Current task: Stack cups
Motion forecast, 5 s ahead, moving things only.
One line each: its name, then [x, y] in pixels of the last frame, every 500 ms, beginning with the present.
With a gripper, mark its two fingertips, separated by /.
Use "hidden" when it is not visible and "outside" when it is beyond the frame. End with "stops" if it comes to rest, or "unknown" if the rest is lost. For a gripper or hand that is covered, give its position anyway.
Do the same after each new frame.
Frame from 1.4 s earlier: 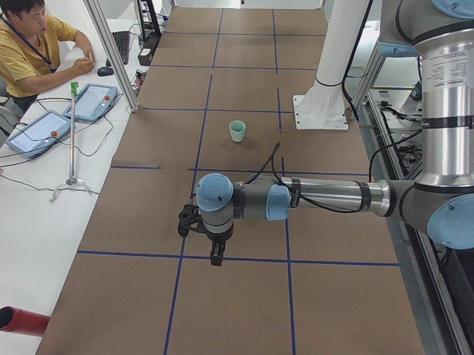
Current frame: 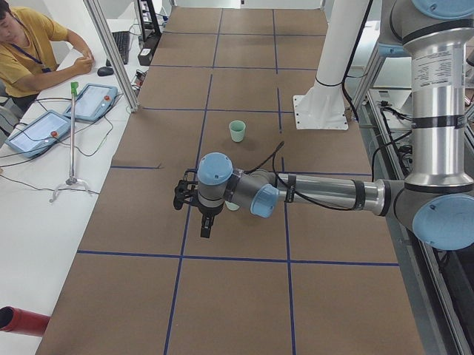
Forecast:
light green cup: [233, 200] [233, 200] [233, 200] [233, 200] [232, 195] [230, 185] [229, 162] [229, 139] [228, 119] [232, 122] [235, 126]
black robot gripper: [204, 237]/[207, 231] [214, 224]/[215, 217] [222, 215]/[223, 208] [229, 216]/[230, 209] [229, 207]/[230, 201] [229, 193]/[231, 189] [230, 168]/[232, 164] [230, 143]/[234, 139] [231, 121]/[236, 116] [234, 122]/[238, 117] [237, 123]/[241, 118]

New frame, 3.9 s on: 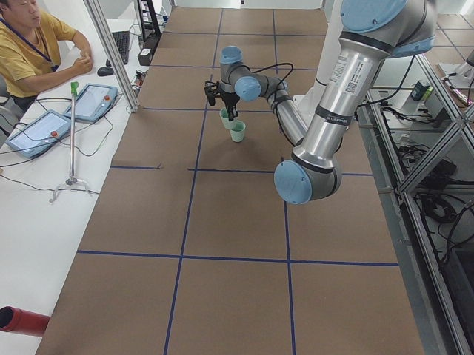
light green cup: [228, 118] [231, 122] [234, 126] [237, 129] stops
black robot gripper: [231, 121]/[236, 116] [234, 122]/[238, 117] [237, 123]/[241, 118] [237, 126]/[240, 122] [225, 143]/[225, 139] [218, 183]/[217, 179] [217, 247]/[218, 241] [219, 268]/[221, 262] stops

